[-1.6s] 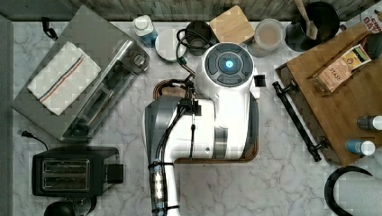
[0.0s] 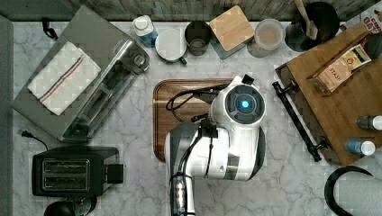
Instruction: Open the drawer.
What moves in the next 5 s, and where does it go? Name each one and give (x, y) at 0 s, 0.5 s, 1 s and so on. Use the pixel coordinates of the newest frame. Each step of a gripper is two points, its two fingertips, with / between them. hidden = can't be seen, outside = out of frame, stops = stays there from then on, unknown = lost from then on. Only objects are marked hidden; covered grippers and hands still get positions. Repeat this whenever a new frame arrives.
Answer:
robot gripper: (217, 121)/(243, 112) (242, 132)/(267, 122) (267, 143)/(292, 133) (280, 147)/(304, 136) (286, 148)/(309, 135) (294, 151)/(318, 138) (302, 154)/(327, 141) (305, 153)/(329, 142) (302, 153)/(327, 142) (296, 154)/(321, 143) (292, 155)/(316, 144)

